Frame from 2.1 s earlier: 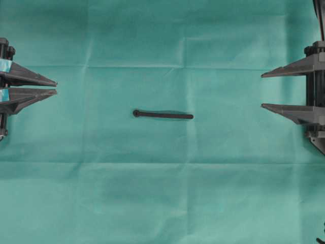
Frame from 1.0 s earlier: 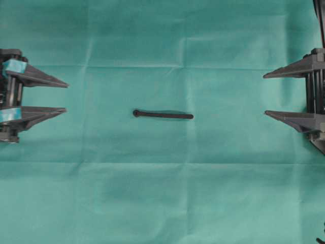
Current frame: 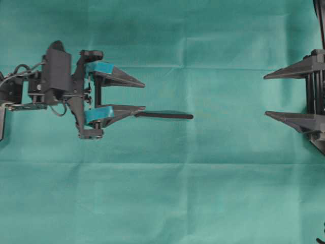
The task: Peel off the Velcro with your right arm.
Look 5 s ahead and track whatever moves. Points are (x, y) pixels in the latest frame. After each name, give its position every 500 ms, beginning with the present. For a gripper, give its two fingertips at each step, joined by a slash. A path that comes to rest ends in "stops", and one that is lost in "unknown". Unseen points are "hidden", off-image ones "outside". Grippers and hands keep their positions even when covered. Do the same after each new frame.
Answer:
black Velcro strip: (162, 115) (162, 115) (162, 115) (162, 115) (162, 115) (162, 115) (162, 114) (163, 111) (163, 106) (162, 100) (163, 102)
robot's left gripper: (146, 86)/(146, 112) (158, 94)/(158, 118) (158, 102)/(158, 125) (161, 106)/(162, 127) (163, 110)/(164, 130) (163, 110)/(164, 129) (162, 116)/(163, 119) (161, 115)/(161, 118) (162, 109)/(162, 112) (156, 103)/(156, 106) (160, 107)/(161, 111)

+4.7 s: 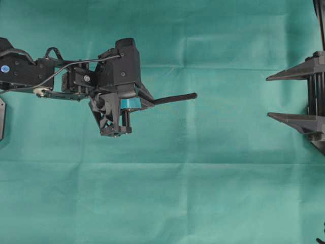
black Velcro strip: (162, 101) (164, 103) (156, 103) (149, 103) stops
robot's left gripper: (157, 104)/(157, 107) (159, 107)/(159, 110) (144, 103)/(145, 105) (142, 108)/(142, 111) stops
robot's right gripper: (276, 118)/(272, 78) (259, 124)/(255, 80) (238, 128)/(236, 85) (228, 117)/(228, 73) (205, 112)/(204, 69) (191, 110)/(190, 67) (188, 109)/(187, 70) (187, 99)/(186, 79) (181, 99)/(180, 80) (182, 98)/(181, 79) (190, 97)/(190, 78)

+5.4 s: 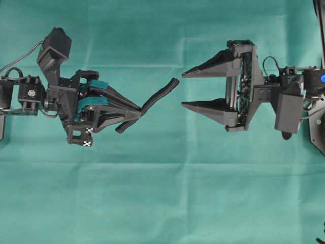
robot's left gripper: (140, 109)/(140, 112) (140, 110)/(140, 112) (140, 109)/(140, 112) (140, 110)/(140, 112) (140, 110)/(140, 112) (140, 110)/(140, 112) (140, 110)/(140, 112) (140, 108)/(141, 111) (141, 107)/(141, 110) (141, 103)/(141, 105) (142, 100)/(142, 103)
robot's right gripper: (188, 98)/(188, 79) (187, 99)/(187, 80) (185, 98)/(184, 79) (185, 94)/(184, 85) (185, 89)/(185, 87) (185, 88)/(185, 88) (185, 89)/(185, 89) (186, 94)/(186, 94) (179, 99)/(179, 99) (174, 107)/(174, 107) (160, 111)/(160, 111)

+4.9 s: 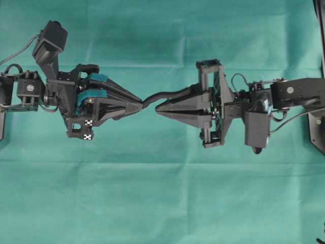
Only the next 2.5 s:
black Velcro strip: (150, 100) (149, 100) (148, 102) (144, 104) stops
robot's left gripper: (142, 101)/(142, 103) (142, 98)/(142, 101) (142, 95)/(142, 98) stops
robot's right gripper: (162, 111)/(162, 111) (153, 113)/(153, 113) (151, 121)/(151, 121) (141, 127)/(141, 127) (140, 134)/(140, 134) (145, 133)/(145, 133)

